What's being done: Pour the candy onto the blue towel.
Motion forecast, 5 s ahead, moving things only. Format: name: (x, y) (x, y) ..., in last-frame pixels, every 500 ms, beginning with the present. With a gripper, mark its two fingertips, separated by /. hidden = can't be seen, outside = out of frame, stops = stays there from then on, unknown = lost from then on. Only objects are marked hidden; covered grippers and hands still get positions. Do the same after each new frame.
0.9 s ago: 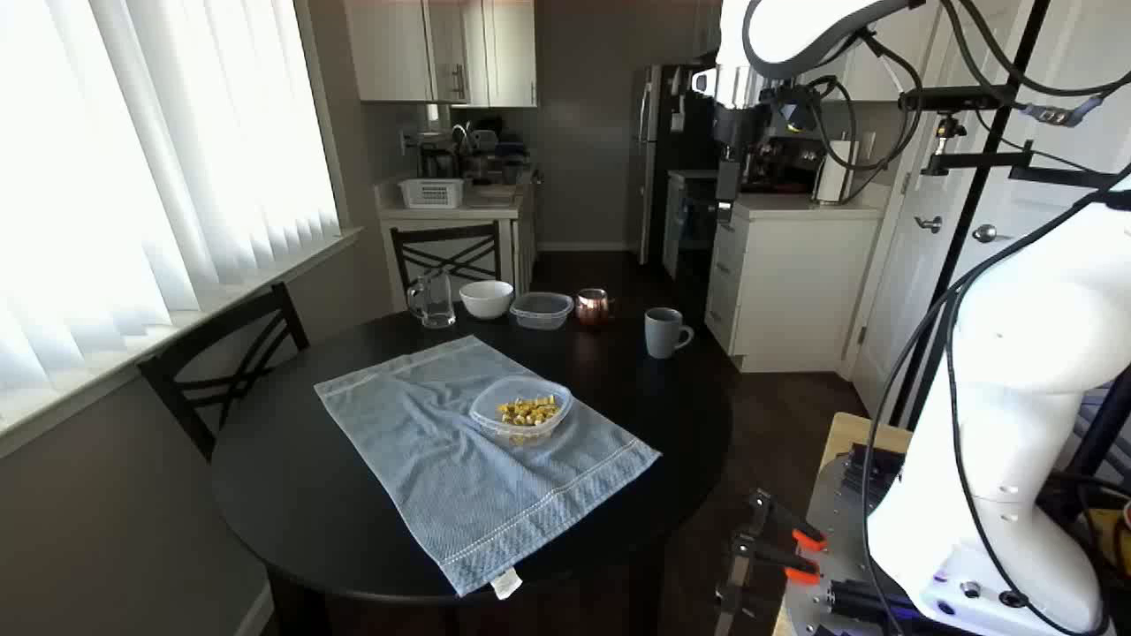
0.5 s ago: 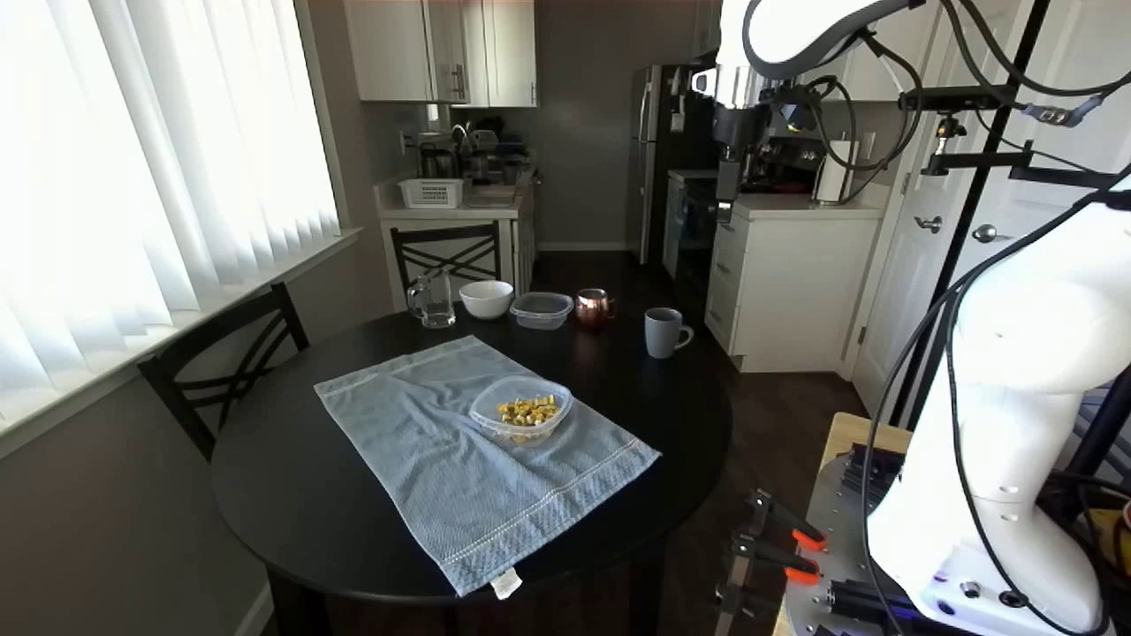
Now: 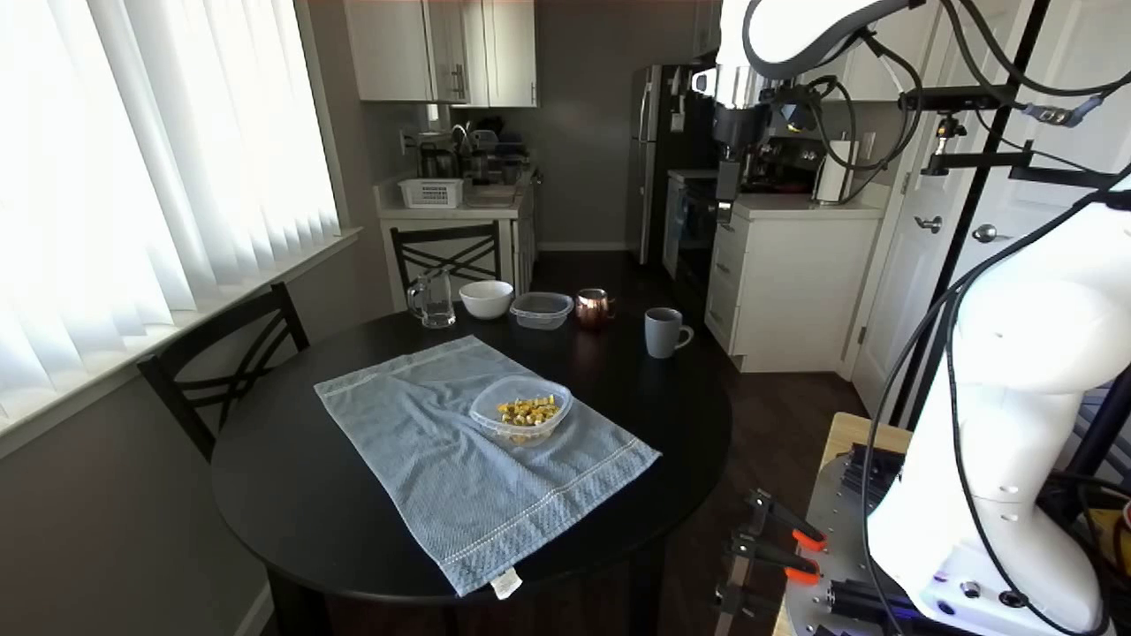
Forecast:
clear plastic container: (521, 408) (521, 408) (521, 408) (521, 408) (521, 408) (521, 408) (521, 408) (522, 405) (522, 395) (523, 385) (511, 349)
yellow wrapped candies: (527, 412) (527, 412) (527, 412) (527, 412) (527, 412) (527, 412) (527, 412) (527, 409) (527, 401) (528, 393) (514, 360)
gripper: (731, 199)/(723, 221) (660, 246)/(649, 273) (597, 297)/(574, 319) (567, 328)/(544, 351) (572, 323)/(552, 350) (570, 372)/(552, 398) (563, 371)/(542, 393) (558, 372)/(545, 382) (551, 390)/(547, 393) (551, 375)/(548, 377) (546, 301)/(543, 303)

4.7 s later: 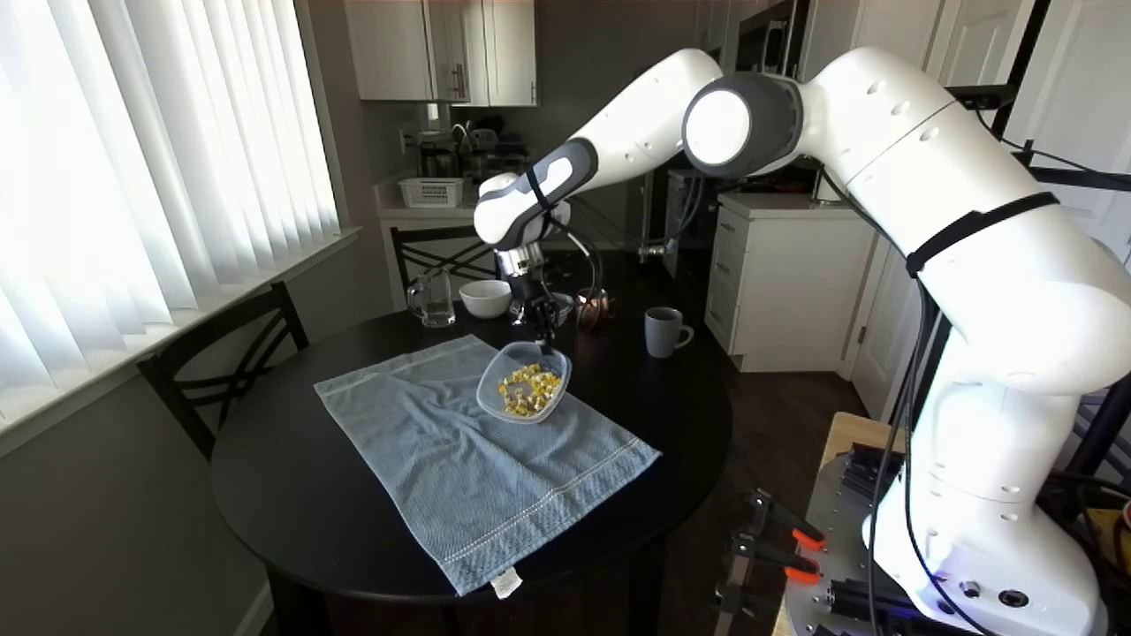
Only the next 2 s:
clear plastic container: (523, 382) (505, 332) (485, 302) (465, 309) (462, 310)
yellow wrapped candies: (528, 390) (506, 345) (484, 321) (470, 337) (464, 407)
gripper: (552, 352)/(549, 354) (538, 285)/(536, 286) (510, 261)/(508, 263) (482, 270)/(480, 273) (471, 274)/(470, 278)

